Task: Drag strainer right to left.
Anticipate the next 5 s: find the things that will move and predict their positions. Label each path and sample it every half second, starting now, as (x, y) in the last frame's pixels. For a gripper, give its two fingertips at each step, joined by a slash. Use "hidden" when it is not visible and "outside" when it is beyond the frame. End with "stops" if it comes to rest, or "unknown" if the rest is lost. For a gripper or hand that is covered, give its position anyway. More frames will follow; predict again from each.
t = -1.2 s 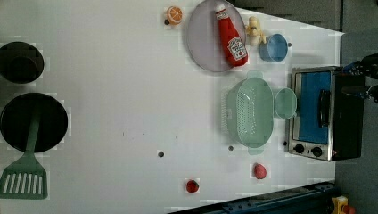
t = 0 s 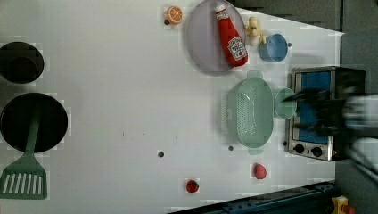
green oval strainer: (249, 112) (249, 112) (245, 113) (240, 113) (239, 111) (230, 113) (218, 117) (206, 121) (192, 122) (177, 123) (161, 123)
black robot gripper: (281, 100)/(294, 125) (254, 99)/(259, 124) (231, 98)/(233, 124) (226, 98)/(228, 124) (224, 99)/(227, 125) (212, 102)/(217, 128) (200, 105)/(204, 132) (187, 109)/(191, 136) (171, 109)/(175, 138) (153, 108)/(158, 138) (135, 107)/(140, 139)

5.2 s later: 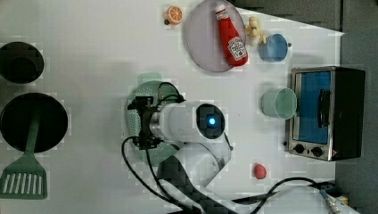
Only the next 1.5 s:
green oval strainer: (155, 123) (139, 127) stops
black robot gripper: (128, 106)/(133, 139) (114, 111)/(120, 143) (186, 92)/(195, 125) (226, 81)/(237, 115)

